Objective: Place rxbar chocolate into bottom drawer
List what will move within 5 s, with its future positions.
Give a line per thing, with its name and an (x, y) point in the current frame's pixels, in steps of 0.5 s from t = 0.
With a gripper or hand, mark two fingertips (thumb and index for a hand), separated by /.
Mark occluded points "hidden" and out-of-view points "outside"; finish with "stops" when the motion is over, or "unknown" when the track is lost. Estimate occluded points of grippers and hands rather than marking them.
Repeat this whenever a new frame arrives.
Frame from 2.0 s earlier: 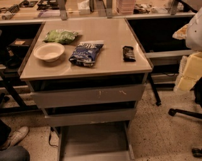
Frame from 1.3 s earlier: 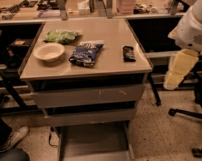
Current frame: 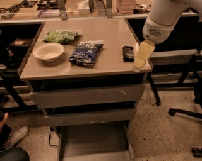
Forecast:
robot gripper with yellow fingers: (136, 70)/(150, 38) (134, 67)/(149, 38) (132, 67)/(149, 39) (123, 63)/(146, 42) (120, 61)/(145, 43) (118, 59)/(144, 43) (116, 58)/(142, 44) (116, 57)/(142, 44) (115, 59)/(140, 49) (114, 61)/(138, 54) (114, 63)/(137, 57)
human hand: (0, 118)/(7, 113) outside outside outside (0, 120)/(6, 116) (1, 120)/(10, 117) (3, 119)/(16, 116) (0, 115)/(8, 111) (1, 116)/(13, 113) (2, 117)/(13, 114) (0, 121)/(4, 119)

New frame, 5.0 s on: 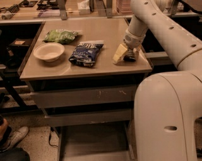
black rxbar chocolate bar: (129, 54) (129, 54) (129, 54) (129, 54) (129, 54) (131, 57) (133, 62) (133, 62) (132, 63) (133, 66) (133, 69)
robot gripper with yellow fingers: (114, 63)/(137, 57) (118, 61)/(135, 56) (121, 59)/(134, 55) (123, 58)/(133, 54) (123, 58)/(133, 54) (126, 59)/(134, 55) (128, 65)/(136, 60) (128, 66)/(135, 60) (127, 67)/(135, 62) (128, 70)/(136, 65) (128, 73)/(136, 67)

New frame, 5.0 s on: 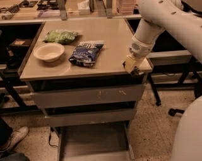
black rxbar chocolate bar: (133, 69) (136, 72) (139, 78) (138, 93) (132, 114) (125, 130) (126, 130) (125, 140) (122, 144) (119, 146) (113, 146)
robot gripper with yellow fingers: (128, 73)/(136, 67) (131, 76)/(138, 70) (133, 82)/(141, 76) (132, 98)/(141, 92) (126, 118)/(134, 112) (120, 133)/(128, 128) (121, 133)/(128, 128) (120, 141)/(126, 138) (117, 145)/(124, 142) (115, 146)/(120, 144) (110, 146)/(115, 145)

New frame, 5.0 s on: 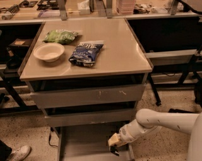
black rxbar chocolate bar: (113, 146) (111, 147) (103, 150) (97, 152) (96, 154) (95, 154) (95, 154) (92, 153) (91, 152) stops
robot gripper with yellow fingers: (110, 146)/(115, 145) (108, 147)/(113, 146) (100, 150)/(105, 149) (94, 152)/(99, 152) (93, 153)/(98, 153) (92, 153)/(97, 154) (92, 153)/(97, 154) (89, 152)/(94, 153) (88, 150)/(93, 152) (88, 149)/(92, 152) (87, 149)/(92, 152)

